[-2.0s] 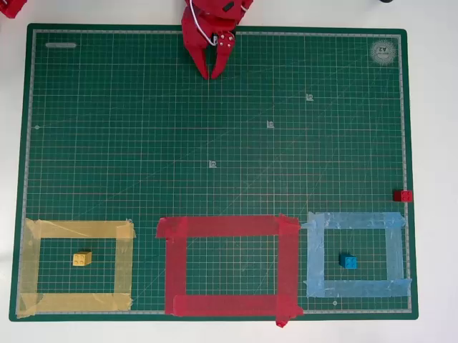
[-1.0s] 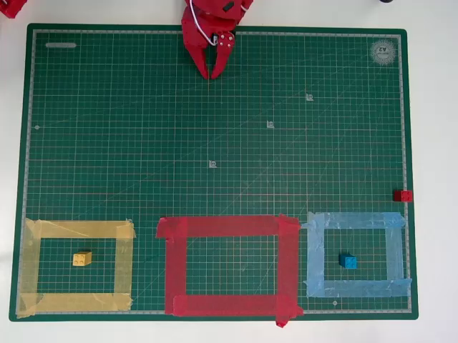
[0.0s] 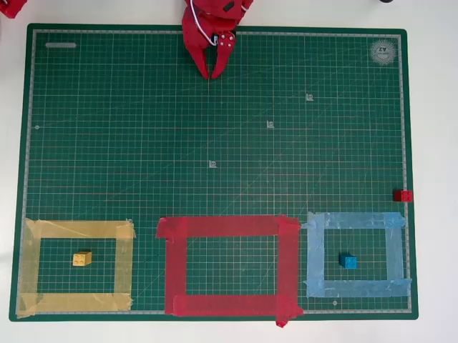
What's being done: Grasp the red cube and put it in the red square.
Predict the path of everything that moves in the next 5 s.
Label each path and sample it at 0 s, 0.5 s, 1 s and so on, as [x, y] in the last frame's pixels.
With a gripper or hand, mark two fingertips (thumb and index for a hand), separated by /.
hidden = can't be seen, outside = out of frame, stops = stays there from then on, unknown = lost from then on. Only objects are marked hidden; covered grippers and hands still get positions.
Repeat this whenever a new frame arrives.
human hand: outside outside outside [0, 11]/[3, 27] [0, 9]/[5, 28] [1, 19]/[9, 41] [2, 46]/[12, 73] [12, 119]/[25, 151] [41, 103]/[49, 134] [98, 123]/[100, 155] [116, 129]/[113, 162]
gripper: [209, 78]/[211, 78] [216, 73]/[218, 73] [292, 116]/[294, 117] [351, 53]/[352, 54] [333, 50]/[334, 52] [349, 65]/[348, 67] [369, 84]/[367, 85] [348, 161]/[345, 162] [379, 186]/[374, 189] [389, 176]/[385, 180] [399, 186]/[390, 195]

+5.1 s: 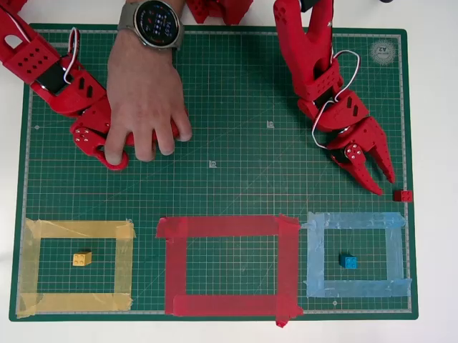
red cube: [403, 196] [403, 196] [403, 196] [403, 196] [403, 196] [403, 196] [403, 196] [403, 196] [403, 196] [403, 186] [402, 186]
human hand: [117, 129]/[114, 162] [116, 125]/[122, 159] [121, 134]/[125, 169] [126, 143]/[129, 178] [131, 150]/[133, 185] [135, 150]/[138, 186] [138, 151]/[143, 186] [142, 151]/[146, 186] [145, 152]/[150, 186] [145, 151]/[153, 183] [132, 152]/[137, 186]
gripper: [395, 186]/[385, 194] [396, 177]/[386, 187] [410, 174]/[396, 189] [426, 187]/[411, 202] [422, 195]/[408, 210] [424, 198]/[409, 212] [423, 200]/[409, 214] [418, 200]/[404, 214] [417, 200]/[406, 212] [418, 198]/[414, 202] [417, 197]/[413, 201]

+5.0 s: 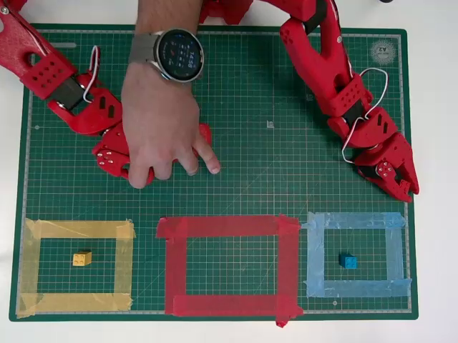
red cube: [402, 186] [364, 173] [245, 177] [233, 224] [236, 235] [239, 245] [242, 249] [245, 250] [248, 251] stops
human hand: [132, 152]/[137, 186] [7, 132]/[9, 162] outside outside outside [0, 247]/[3, 266] [0, 240]/[4, 259] [0, 232]/[6, 251] outside outside [0, 96]/[2, 115]
gripper: [417, 197]/[413, 201] [377, 186]/[372, 190] [258, 195]/[252, 197] [241, 247]/[233, 248] [251, 258]/[244, 259] [247, 266]/[240, 267] [247, 273]/[241, 275] [251, 275]/[235, 278] [271, 251]/[254, 256] [270, 185]/[248, 189] [255, 138]/[253, 138]

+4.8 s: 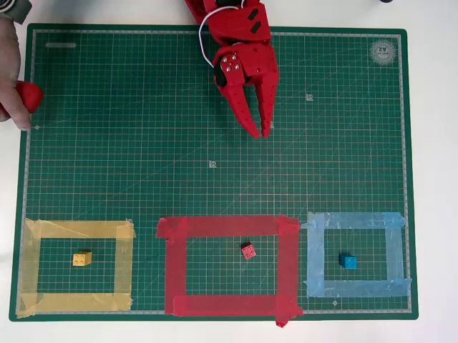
human hand: [0, 100]/[2, 119] [0, 89]/[1, 110] [0, 71]/[1, 90] [0, 64]/[1, 83] [0, 57]/[1, 76] outside outside outside outside outside outside
gripper: [265, 138]/[263, 139] [230, 129]/[228, 129] [223, 107]/[221, 108] [222, 94]/[221, 95] [222, 84]/[220, 85] stops

